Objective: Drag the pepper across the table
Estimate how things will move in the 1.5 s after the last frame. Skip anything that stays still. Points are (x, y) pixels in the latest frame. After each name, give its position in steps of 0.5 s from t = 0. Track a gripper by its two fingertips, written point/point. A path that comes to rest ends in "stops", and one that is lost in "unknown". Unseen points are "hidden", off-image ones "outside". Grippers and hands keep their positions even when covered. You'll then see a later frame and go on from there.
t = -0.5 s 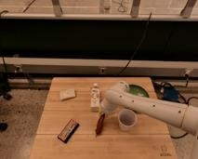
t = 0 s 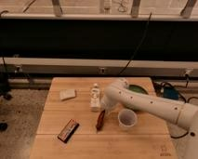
dark red pepper: (101, 120) (101, 116) (101, 112) (105, 108)
robot gripper: (101, 112)/(106, 114) (101, 108)/(106, 110) (101, 104)/(106, 106) (104, 101)/(110, 102)

